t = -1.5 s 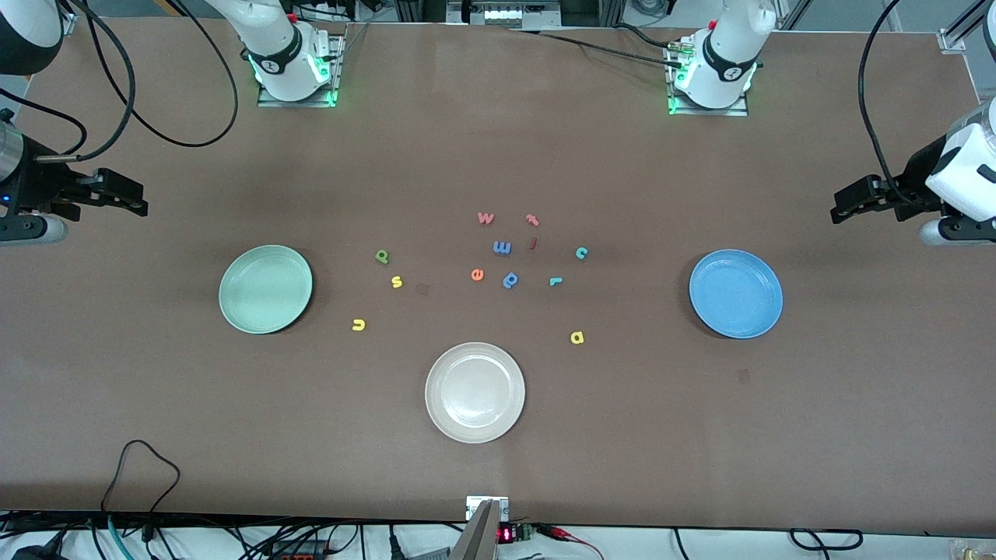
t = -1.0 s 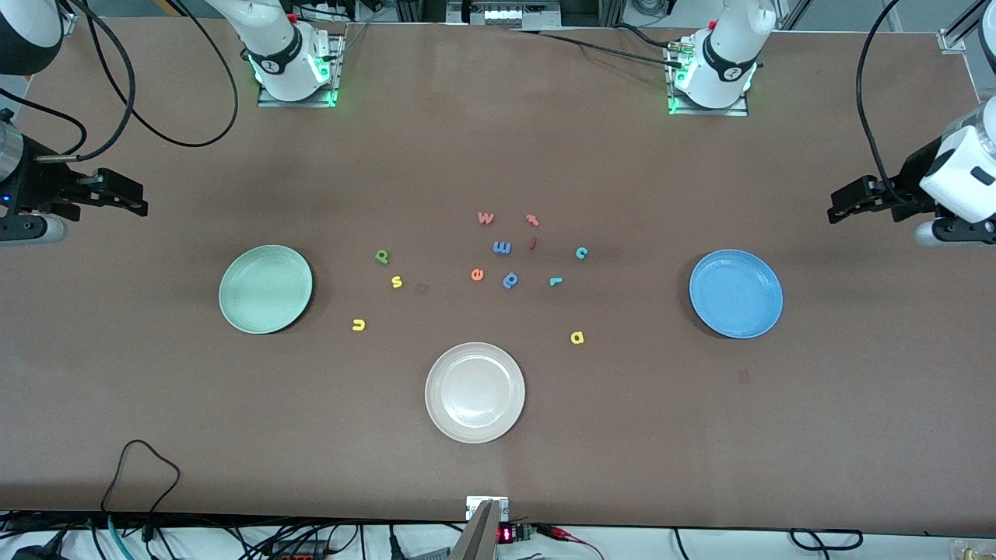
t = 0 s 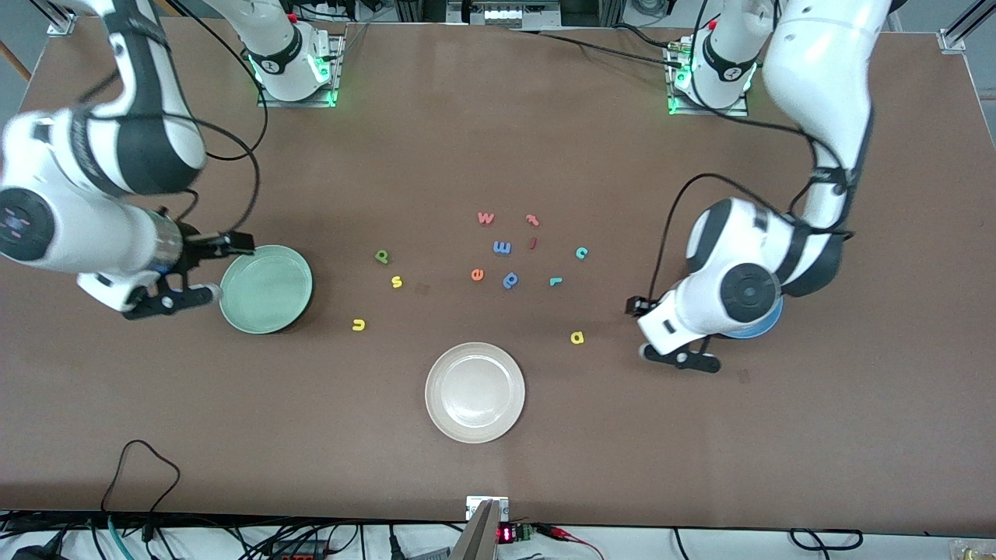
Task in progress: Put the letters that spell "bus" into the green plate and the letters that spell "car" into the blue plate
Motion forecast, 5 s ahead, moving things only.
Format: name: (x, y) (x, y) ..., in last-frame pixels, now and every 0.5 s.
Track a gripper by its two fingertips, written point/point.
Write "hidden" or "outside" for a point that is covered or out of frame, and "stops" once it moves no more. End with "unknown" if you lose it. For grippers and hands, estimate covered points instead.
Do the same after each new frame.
robot's left gripper: (636, 314)/(675, 322) (583, 340)/(615, 345) (564, 342)/(593, 345) (565, 341)/(588, 344) (566, 341)/(588, 344) (571, 342)/(585, 344) (582, 340)/(595, 341) (689, 332)/(702, 333) (725, 317)/(737, 318) (722, 294)/(734, 295) (716, 295)/(746, 297)
robot's right gripper: (199, 261)/(249, 251) (262, 297)/(307, 288) (306, 309)/(344, 307) (334, 317)/(356, 316) (344, 320)/(366, 319) (346, 320)/(368, 320) (349, 320)/(368, 320) (355, 321)/(364, 321) stops

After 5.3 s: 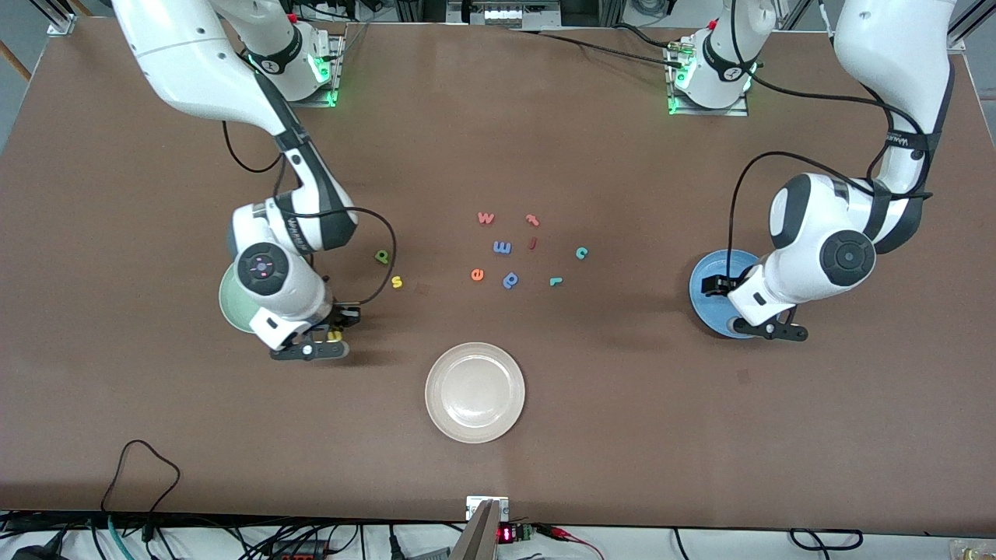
yellow letter u: (335, 334) (270, 301) (267, 283) stops
robot's left gripper: (708, 294)/(752, 300) (619, 287)/(647, 292) (555, 281)/(580, 291) (549, 279)/(572, 293) (551, 270)/(571, 287) (550, 264)/(569, 282) (550, 267)/(569, 285) (548, 269)/(565, 287) (557, 280)/(562, 285) (590, 293)/(594, 296) (715, 300)/(720, 302)
robot's right gripper: (334, 327)/(337, 327) (265, 294)/(269, 294) (250, 277)/(274, 276) (312, 275)/(354, 267) (358, 276)/(383, 271) (375, 285)/(396, 281) (385, 284)/(403, 280) (388, 288)/(406, 284) (392, 287)/(403, 285) (386, 293)/(395, 291) (307, 277)/(317, 275)

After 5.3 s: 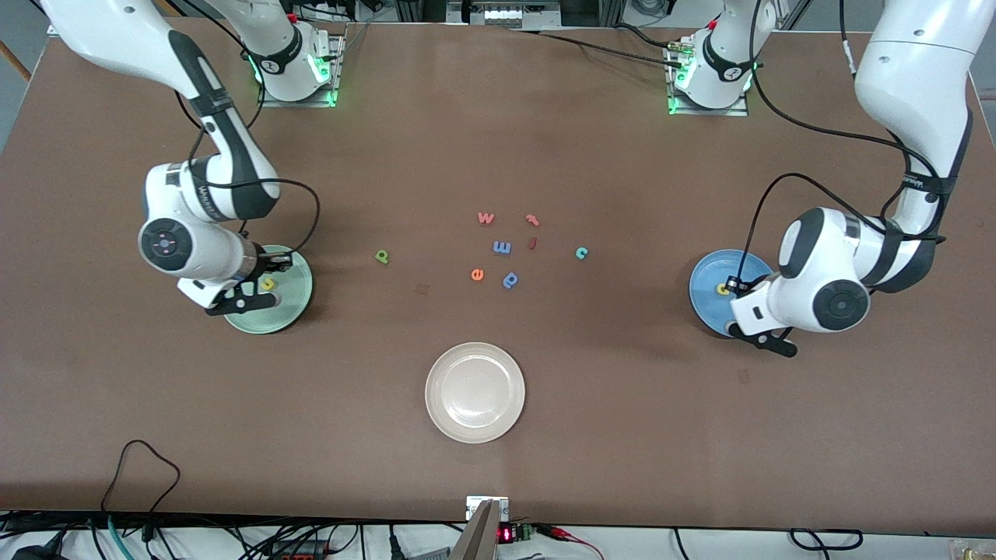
robot's left gripper: (741, 292)/(746, 294) (737, 286)/(745, 289) (679, 276)/(715, 293) (582, 243)/(614, 259) (574, 244)/(598, 255) (569, 236)/(591, 246) (574, 243)/(596, 252) (573, 246)/(594, 255) (579, 251)/(595, 258) (583, 254)/(592, 257) (655, 281)/(665, 284)
robot's right gripper: (273, 270)/(283, 268) (263, 271)/(299, 263) (335, 263)/(363, 255) (366, 262)/(386, 256) (372, 262)/(392, 255) (373, 260)/(393, 253) (374, 260)/(390, 254) (376, 260)/(388, 256) (369, 267)/(382, 263) (270, 277)/(284, 273) (231, 281)/(269, 272)

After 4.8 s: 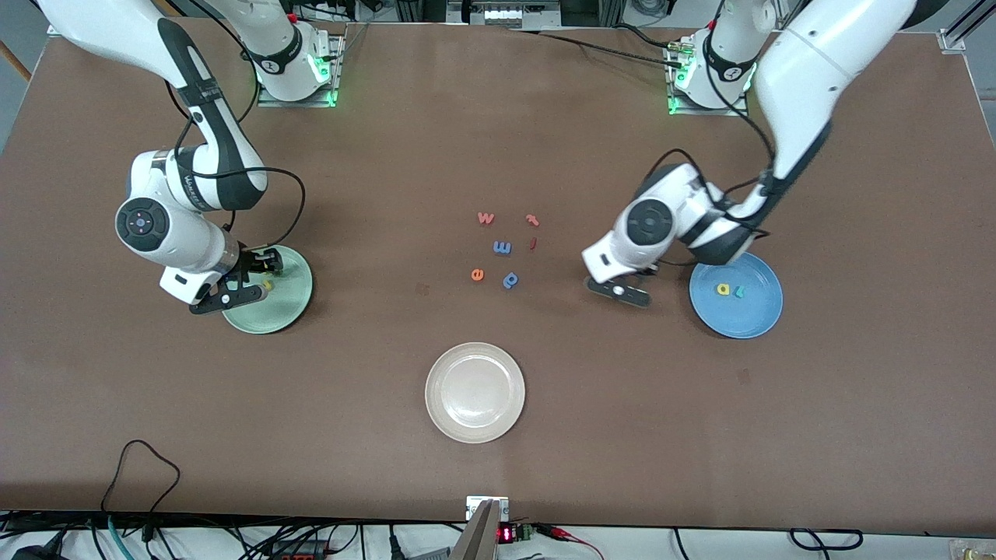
robot's left gripper: (616, 268)/(625, 271) (716, 293)/(726, 296) (706, 292)/(717, 295) (705, 304)/(745, 314) (750, 318)/(806, 328) (769, 333)/(828, 333) (856, 285)/(920, 283) (853, 259)/(915, 258) (844, 239)/(904, 238) stops
robot's right gripper: (249, 278)/(275, 272) (156, 268)/(212, 257) (102, 230)/(166, 221) (97, 224)/(161, 217) (96, 225)/(159, 219) (97, 227)/(159, 220) (99, 228)/(161, 221) (107, 229)/(166, 223) stops

